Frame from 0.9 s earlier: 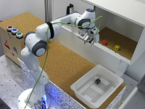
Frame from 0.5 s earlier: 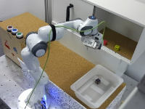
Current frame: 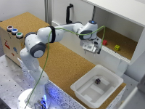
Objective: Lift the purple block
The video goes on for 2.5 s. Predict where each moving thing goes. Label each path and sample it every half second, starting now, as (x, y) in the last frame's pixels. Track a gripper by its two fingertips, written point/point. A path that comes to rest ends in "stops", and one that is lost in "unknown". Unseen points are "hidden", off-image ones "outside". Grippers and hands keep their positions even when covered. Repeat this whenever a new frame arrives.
gripper: (95, 53)/(87, 51) (98, 62)/(90, 58) (100, 74)/(93, 69) (102, 79)/(95, 73) (103, 82)/(97, 76) (101, 84)/(96, 78)

